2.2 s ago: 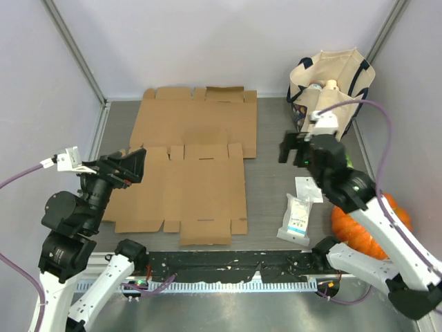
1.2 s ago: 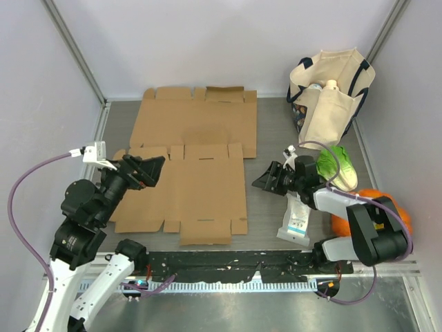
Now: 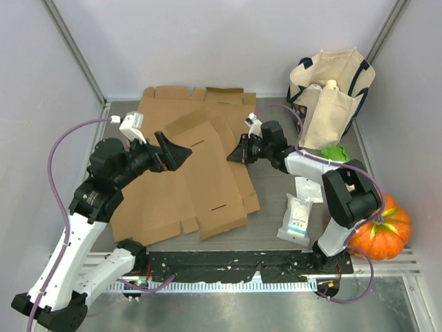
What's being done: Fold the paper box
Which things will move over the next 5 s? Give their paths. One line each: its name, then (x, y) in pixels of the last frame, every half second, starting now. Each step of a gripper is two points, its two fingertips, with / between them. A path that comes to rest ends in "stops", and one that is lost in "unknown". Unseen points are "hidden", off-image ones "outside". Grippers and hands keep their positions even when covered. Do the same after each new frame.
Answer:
brown cardboard box blank: (183, 181) (203, 160) (211, 169) (215, 173) (215, 173) (214, 171) (208, 173) (205, 175) (208, 169) (211, 157) (209, 158)
robot's left gripper: (171, 149)/(190, 149) (165, 110)/(187, 115) (177, 101)/(199, 113) (198, 96)/(213, 109) (201, 92)/(210, 100) (204, 98)/(212, 104) (215, 105)/(222, 108) (215, 107)/(223, 111) (176, 104)/(195, 112) (142, 144)/(152, 141) (142, 127)/(143, 125)
robot's right gripper: (229, 158)/(229, 158) (237, 123)/(238, 123) (239, 131)/(240, 130) (243, 135)/(243, 135) (242, 134)/(242, 133) (240, 128)/(240, 127) (230, 130)/(230, 130) (229, 131)/(230, 130) (234, 131)/(235, 130) (244, 120)/(245, 120) (244, 120)/(244, 119)

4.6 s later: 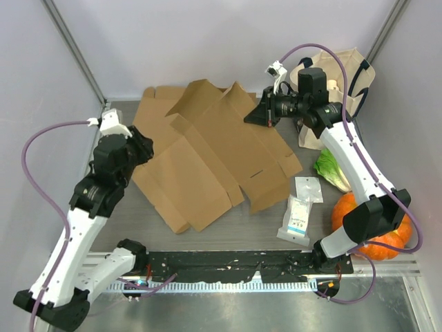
brown cardboard box blank: (211, 157) (208, 159) (207, 159) (208, 157) (209, 155) (208, 160) (211, 168) (213, 172) (212, 176) (221, 187) (224, 196)
robot's left gripper: (144, 142)/(151, 139) (149, 122)/(150, 121) (160, 119)/(161, 117) (171, 129)/(172, 127) (182, 138)/(184, 135) (168, 138)/(181, 131) (195, 107)/(216, 116) (204, 110)/(222, 120) (203, 111)/(221, 120) (195, 115)/(212, 127) (215, 110)/(221, 120)
robot's right gripper: (245, 120)/(245, 119) (243, 120)/(244, 120) (243, 120)/(243, 119) (242, 118)/(243, 118) (238, 121)/(239, 121) (239, 126)/(239, 126) (240, 131)/(241, 130) (238, 129)/(239, 129) (230, 135)/(231, 135) (233, 142)/(234, 142) (230, 145)/(230, 145)

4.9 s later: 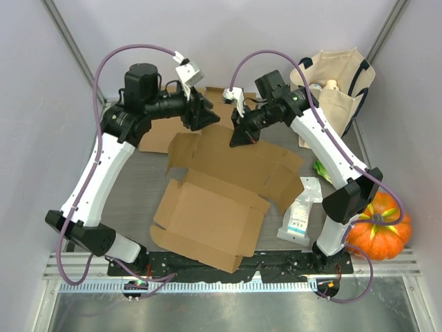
brown cardboard box blank: (224, 196) (224, 197) (226, 199) (227, 199) (227, 196) (229, 194) (231, 191) (231, 190) (232, 191) (234, 193) (237, 194)
white packet with blue label: (296, 220) (296, 220) (296, 220) (296, 220) (296, 220) (296, 220) (296, 220) (296, 220) (299, 218) (303, 216) (307, 214)
robot's left gripper: (214, 106)/(220, 118) (220, 119)/(224, 127) (223, 122)/(226, 131) (222, 124)/(225, 132) (222, 131)/(222, 131) (219, 136)/(219, 136) (218, 134)/(218, 134) (217, 133)/(217, 133) (218, 134)/(218, 134) (212, 122)/(220, 137) (169, 146)/(185, 151)
robot's right gripper: (230, 145)/(231, 145) (229, 145)/(229, 144) (231, 148)/(231, 148) (228, 147)/(228, 147) (228, 142)/(228, 141) (254, 124)/(277, 116) (258, 119)/(270, 140) (249, 123)/(254, 137) (246, 129)/(249, 137) (245, 138)/(246, 139) (243, 137)/(243, 137)

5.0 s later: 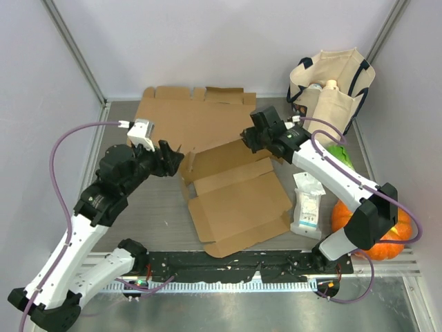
brown cardboard box blank: (237, 194) (234, 190) (231, 183) (226, 179) (225, 177) (227, 179) stops
robot's left gripper: (168, 150)/(183, 153) (163, 144)/(173, 143) (159, 147)/(167, 145) (163, 143)/(168, 142) (171, 144)/(174, 144) (176, 156)/(182, 155) (149, 163)/(160, 158) (167, 187)/(173, 184) (179, 197)/(184, 192) (181, 171)/(188, 167) (189, 173)/(196, 170)
robot's right gripper: (242, 136)/(242, 136) (232, 131)/(232, 132) (225, 124)/(226, 125) (225, 119)/(225, 120) (224, 123)/(225, 124) (227, 130)/(228, 130) stops

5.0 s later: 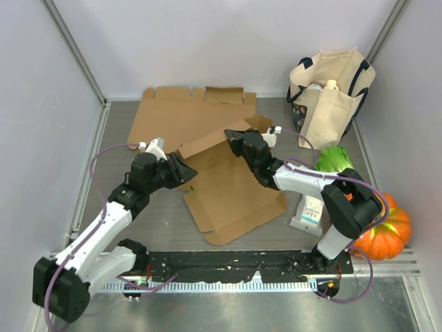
brown cardboard box blank: (229, 180) (228, 180) (230, 180) (231, 182) (231, 183) (230, 185) (230, 186) (228, 187) stops
robot's left gripper: (187, 174)/(196, 171) (161, 177)/(168, 172) (166, 169)/(169, 167) (181, 172)/(185, 169) (184, 173)/(193, 171) (184, 174)/(193, 173) (180, 176)/(190, 174) (178, 171)/(184, 169) (177, 171)/(178, 170) (176, 170)/(178, 169) (179, 166)/(179, 166)
robot's right gripper: (226, 131)/(226, 132) (226, 132)/(226, 132) (226, 132)/(226, 132) (226, 133)/(226, 133) (226, 133)/(226, 134) (224, 136)/(224, 137) (225, 139)/(225, 140) (223, 139)/(223, 139) (222, 139)/(222, 140) (222, 140)/(222, 141) (222, 137)/(223, 146)

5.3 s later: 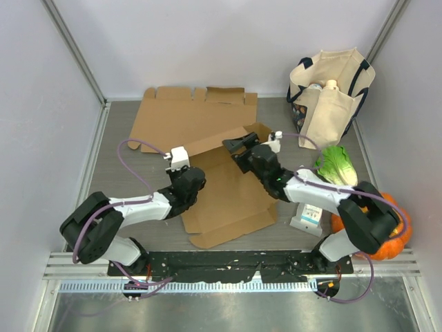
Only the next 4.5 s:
brown cardboard box blank: (227, 187) (223, 193) (220, 195) stops
robot's right gripper: (225, 141)/(234, 154) (255, 166)/(266, 166) (252, 171)/(253, 171) (243, 155)/(262, 154) (237, 138)/(252, 144) (237, 146)/(237, 146) (251, 148)/(261, 152) (257, 182)/(258, 182) (259, 182)/(259, 182) (258, 175)/(258, 175)

